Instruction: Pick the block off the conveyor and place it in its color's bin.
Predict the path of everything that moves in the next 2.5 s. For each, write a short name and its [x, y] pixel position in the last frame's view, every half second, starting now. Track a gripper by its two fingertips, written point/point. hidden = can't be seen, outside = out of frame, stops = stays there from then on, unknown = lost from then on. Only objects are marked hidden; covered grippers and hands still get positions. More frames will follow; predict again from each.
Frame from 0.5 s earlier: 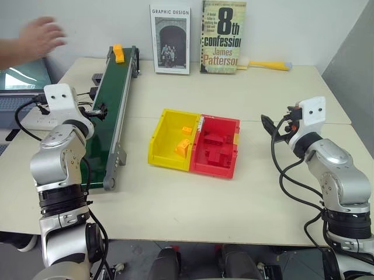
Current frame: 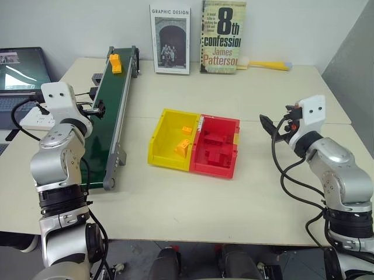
yellow-orange toy block: [116, 64] [113, 75] [109, 87] [103, 102] [99, 117] [95, 119]
left gripper: [100, 116]/[73, 114] [103, 111]/[76, 111] [107, 112]/[80, 111] [108, 114]/[83, 114] [105, 123]/[89, 122] [103, 126]/[88, 124]
right gripper: [260, 115]/[287, 107] [225, 123]/[240, 100] [220, 129]/[233, 104] [220, 134]/[233, 108] [220, 133]/[232, 107] [219, 131]/[231, 106]

